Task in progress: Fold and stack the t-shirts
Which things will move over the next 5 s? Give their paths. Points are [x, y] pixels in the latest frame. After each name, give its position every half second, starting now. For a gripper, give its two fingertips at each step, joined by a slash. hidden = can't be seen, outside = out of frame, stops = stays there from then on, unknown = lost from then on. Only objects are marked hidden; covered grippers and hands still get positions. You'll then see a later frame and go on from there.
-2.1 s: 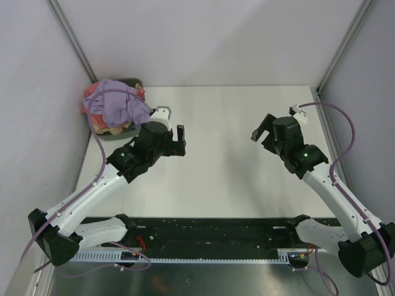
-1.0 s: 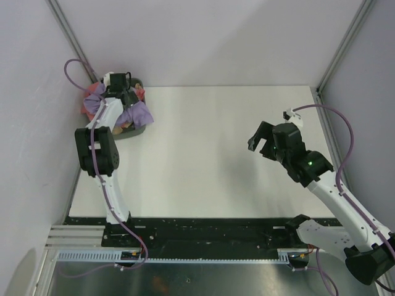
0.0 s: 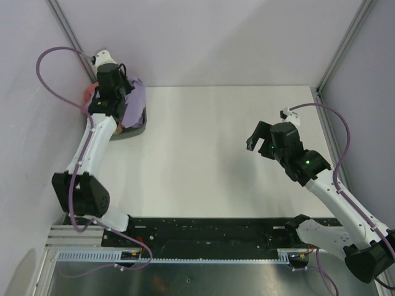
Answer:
purple t-shirt: [125, 102] [172, 120] [198, 149] [204, 159] [201, 158] [201, 158] [201, 158] [202, 158] [203, 157] [205, 154] [210, 146]
robot's left gripper: [124, 81]/[124, 81] [188, 102]/[188, 102] [221, 126]/[221, 126] [199, 126]/[220, 130] [154, 157]/[170, 151] [142, 168]/[153, 161] [140, 167]/[148, 161] [144, 163]/[144, 163] [141, 157]/[141, 157] [136, 155]/[136, 155] [134, 155]/[134, 155]
robot's right gripper: [249, 141]/[269, 148] [254, 136]/[274, 143] [262, 135]/[283, 144] [259, 140]/[280, 148] [230, 170]/[250, 173] [233, 179]/[252, 182] [234, 180]/[253, 184] [237, 176]/[255, 181] [241, 176]/[251, 179] [270, 131]/[270, 131] [264, 121]/[277, 126]

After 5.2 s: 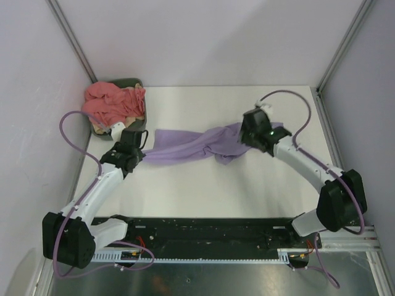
purple t-shirt: [211, 144] [211, 144] [211, 144] [217, 145] [224, 147] [224, 148] [223, 148] [223, 148] [223, 148] [217, 143] [214, 138]
robot's left gripper: [134, 155]/[134, 155] [135, 156]/[135, 156] [135, 156]/[135, 156] [135, 150]/[135, 150] [132, 135]/[132, 135] [141, 134]/[141, 134] [143, 132]/[143, 132] [143, 133]/[143, 133] [143, 133]/[143, 133] [139, 125]/[139, 125] [125, 119]/[125, 119]
robot's right gripper: [243, 139]/[256, 142] [227, 159]/[239, 162] [222, 159]/[234, 162] [247, 152]/[247, 152] [289, 139]/[289, 139] [275, 133]/[287, 140] [274, 154]/[283, 161] [272, 153]/[280, 159] [276, 156]/[276, 156] [281, 141]/[281, 141] [298, 122]/[298, 122]

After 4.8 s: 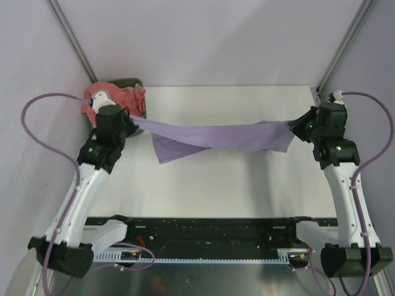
purple t-shirt: [210, 138] [220, 133] [227, 105] [229, 65] [229, 110] [228, 139] stops
robot's left gripper: [130, 119]/[130, 119] [121, 100]/[121, 100] [145, 35]/[145, 35] [124, 54]/[124, 54] [149, 155]/[149, 155] [150, 154]/[150, 154] [150, 153]/[150, 153] [150, 154]/[150, 154] [150, 155]/[150, 155] [148, 170]/[149, 169] [144, 175]/[150, 170]
robot's right gripper: [291, 124]/[291, 124] [313, 100]/[313, 100] [306, 41]/[306, 41] [316, 66]/[316, 66] [279, 160]/[283, 163] [276, 169]/[286, 178] [272, 193]/[281, 202] [273, 199]/[275, 201] [282, 189]/[282, 189] [289, 192]/[289, 192] [291, 195]/[291, 195]

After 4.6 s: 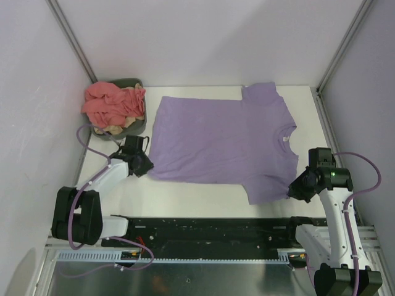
purple t-shirt: [229, 142] [229, 142] [228, 142] [227, 142] [226, 140] [225, 135] [225, 130] stops
robot's left gripper: [146, 171]/[151, 168] [144, 177]/[149, 173] [145, 181]/[150, 178] [146, 180]/[146, 180] [141, 177]/[141, 177] [151, 142]/[151, 142] [148, 142]/[148, 142] [147, 141]/[147, 141] [148, 138]/[151, 137] [150, 140]/[154, 137] [151, 139]/[154, 137]
robot's right gripper: [289, 195]/[289, 195] [292, 191]/[292, 191] [292, 186]/[292, 186] [292, 184]/[292, 184] [289, 183]/[289, 183] [272, 138]/[272, 138] [277, 134]/[277, 134] [282, 135]/[282, 135] stops

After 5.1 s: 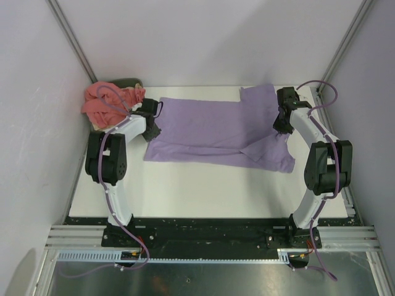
robot's left gripper: [151, 139]/[154, 137] [150, 141]/[153, 139] [151, 140]/[151, 140] [148, 138]/[148, 138] [148, 136]/[148, 136] [149, 131]/[149, 131] [146, 133]/[153, 129] [146, 145]/[152, 141] [147, 156]/[153, 152] [146, 156]/[151, 152] [145, 157]/[149, 153]
robot's right gripper: [282, 133]/[282, 133] [282, 133]/[282, 133] [282, 133]/[282, 133] [284, 129]/[284, 129] [281, 116]/[281, 116] [283, 126]/[283, 126] [280, 126]/[287, 129] [293, 144]/[300, 149] [290, 160]/[296, 167] [290, 160]/[295, 168] [296, 162]/[296, 162]

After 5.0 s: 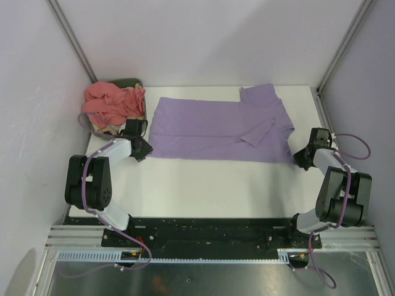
purple t-shirt: [224, 127] [224, 127] [224, 127] [224, 127] [224, 128] [224, 132] [223, 138] [222, 145] [222, 149] stops
robot's left gripper: [145, 157]/[149, 153] [146, 158]/[148, 156] [146, 158]/[146, 158] [144, 157]/[146, 155] [143, 158]/[147, 154] [144, 160]/[149, 156] [145, 157]/[145, 157] [136, 173]/[136, 173] [129, 164]/[139, 155] [147, 153]/[158, 147] [149, 153]/[161, 148]
robot's right gripper: [296, 162]/[296, 162] [297, 162]/[297, 162] [296, 162]/[298, 165] [290, 159]/[296, 168] [293, 162]/[293, 162] [296, 163]/[296, 163] [295, 168]/[295, 168] [294, 183]/[294, 184] [283, 165]/[293, 173] [253, 160]/[261, 164] [250, 166]/[256, 168]

